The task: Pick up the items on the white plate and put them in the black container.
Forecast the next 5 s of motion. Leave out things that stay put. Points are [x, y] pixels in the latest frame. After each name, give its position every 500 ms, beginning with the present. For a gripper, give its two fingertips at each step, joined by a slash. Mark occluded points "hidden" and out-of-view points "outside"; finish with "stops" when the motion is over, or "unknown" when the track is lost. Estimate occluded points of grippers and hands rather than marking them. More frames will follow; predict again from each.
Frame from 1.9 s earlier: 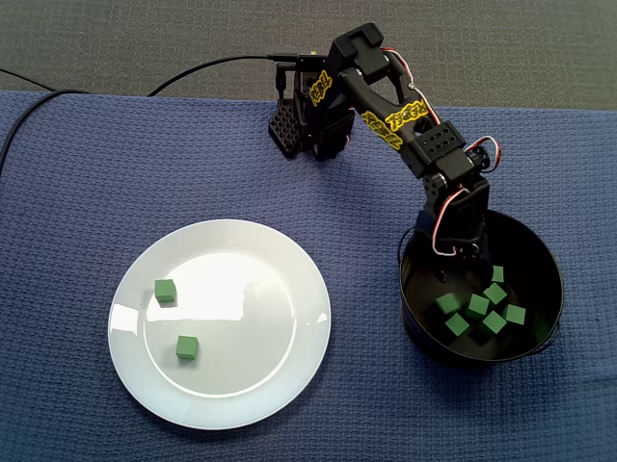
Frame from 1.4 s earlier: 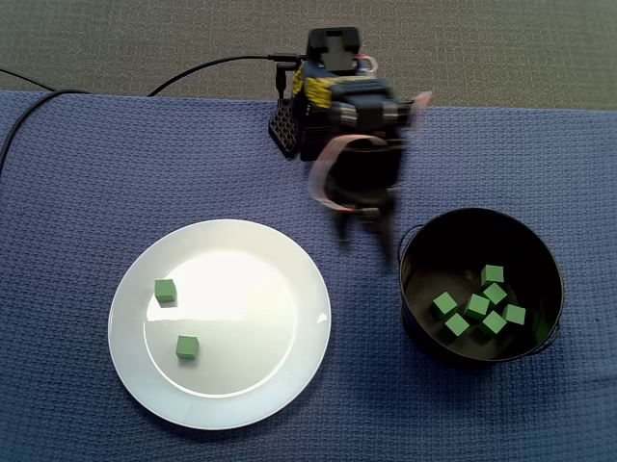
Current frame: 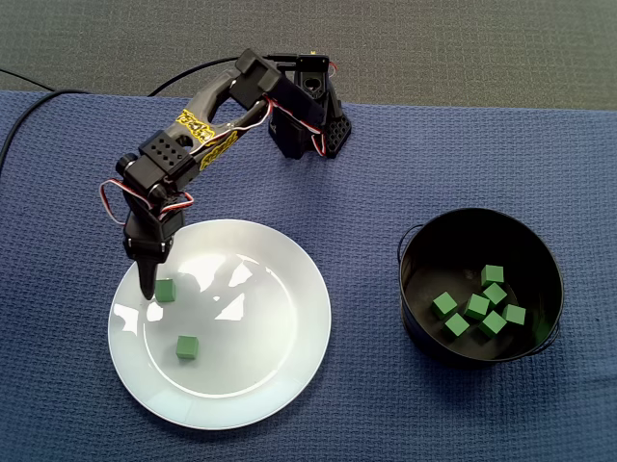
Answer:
green cube: [165, 291] [165, 291] [167, 286] [174, 281] [197, 248] [224, 207] [335, 217] [468, 256] [464, 273] [473, 263] [473, 263]
gripper: [165, 253]/[152, 282] [165, 259]/[152, 292] [163, 263]/[157, 277] [177, 268]/[174, 276] [179, 263]/[178, 266] [166, 206]/[165, 208] [363, 218]/[366, 218] [453, 265]/[456, 266] [433, 270]/[465, 277] [296, 290]/[318, 311] [216, 297]/[210, 329]

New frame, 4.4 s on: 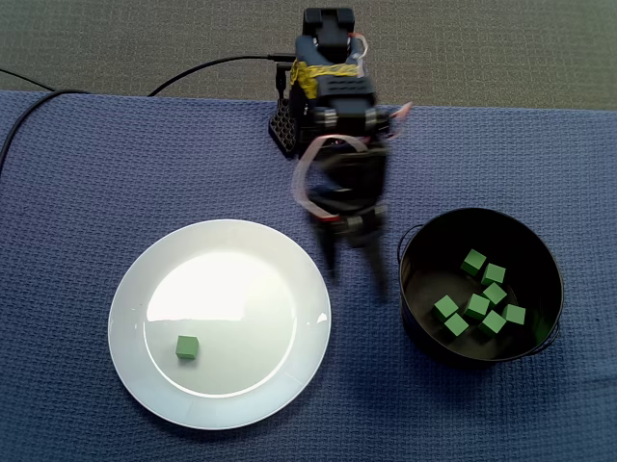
green cube: [187, 347] [187, 347] [187, 347] [187, 347] [187, 347] [184, 342] [231, 317] [357, 276] [458, 249] [454, 269] [444, 269]
gripper: [337, 288]/[364, 305] [219, 293]/[217, 324] [219, 313]/[209, 348] [189, 315]/[179, 348] [192, 322]/[184, 354] [192, 325]/[190, 330] [165, 311]/[164, 314] [321, 246]/[325, 247] [450, 265]/[454, 264] [450, 280]/[455, 278] [431, 280]/[455, 272]

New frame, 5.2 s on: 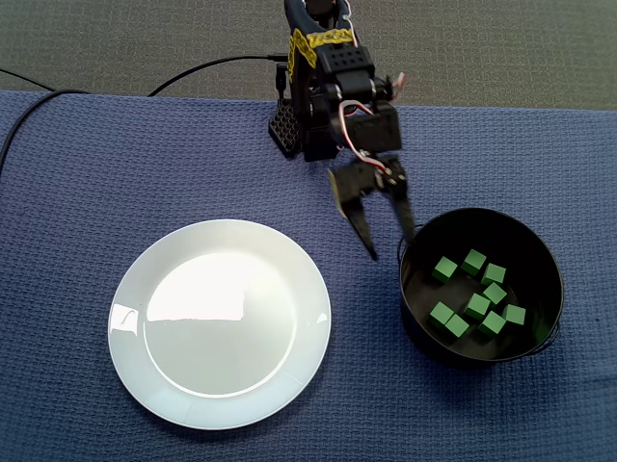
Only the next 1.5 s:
gripper: [379, 265]/[395, 261] [313, 246]/[314, 246] [306, 206]/[306, 206] [305, 204]/[309, 204]

